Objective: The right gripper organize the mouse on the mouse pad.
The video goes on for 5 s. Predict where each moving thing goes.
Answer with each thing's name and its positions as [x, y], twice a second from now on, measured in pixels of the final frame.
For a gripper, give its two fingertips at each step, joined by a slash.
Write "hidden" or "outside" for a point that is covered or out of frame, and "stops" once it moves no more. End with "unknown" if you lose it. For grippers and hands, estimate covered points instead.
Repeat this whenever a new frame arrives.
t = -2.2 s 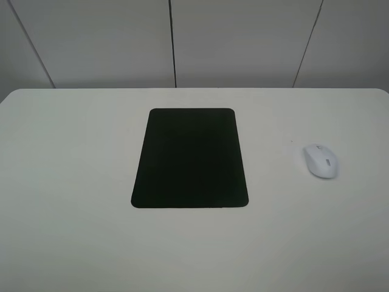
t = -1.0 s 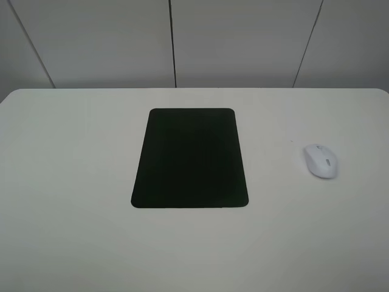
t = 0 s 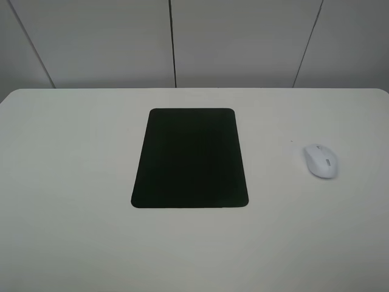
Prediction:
white computer mouse: [321, 161] [321, 161] [321, 161] [321, 161] [321, 161] [321, 161] [321, 161] [321, 161] [322, 161] [322, 160] [322, 151]
right gripper: outside outside [354, 116]/[388, 116] [321, 128]/[364, 127] [305, 141]/[347, 139] [304, 152]/[344, 152] [302, 158]/[341, 159] [301, 163]/[337, 163] [305, 164]/[336, 162] [305, 162]/[336, 161] [305, 154]/[337, 153]

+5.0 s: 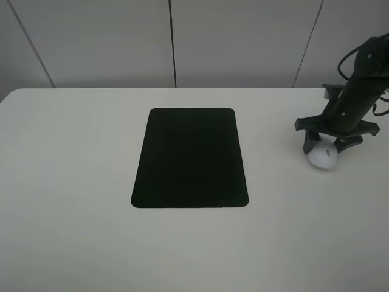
white computer mouse: [322, 151] [275, 142] [229, 133] [200, 130] [193, 135] [189, 140] stops
right gripper: [305, 154]/[337, 153] [260, 144]/[290, 143] [214, 135]/[243, 134] [186, 132]/[214, 131] [179, 137]/[207, 136] [175, 141]/[203, 140] [175, 144]/[203, 143] [171, 142]/[206, 141] [167, 132]/[208, 130] [188, 111]/[228, 109] [245, 111]/[288, 111]

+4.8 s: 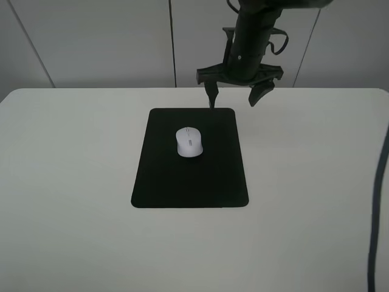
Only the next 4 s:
right gripper: [212, 109]/[252, 106] [295, 113]/[340, 117] [367, 97]/[388, 103] outside outside outside outside outside outside

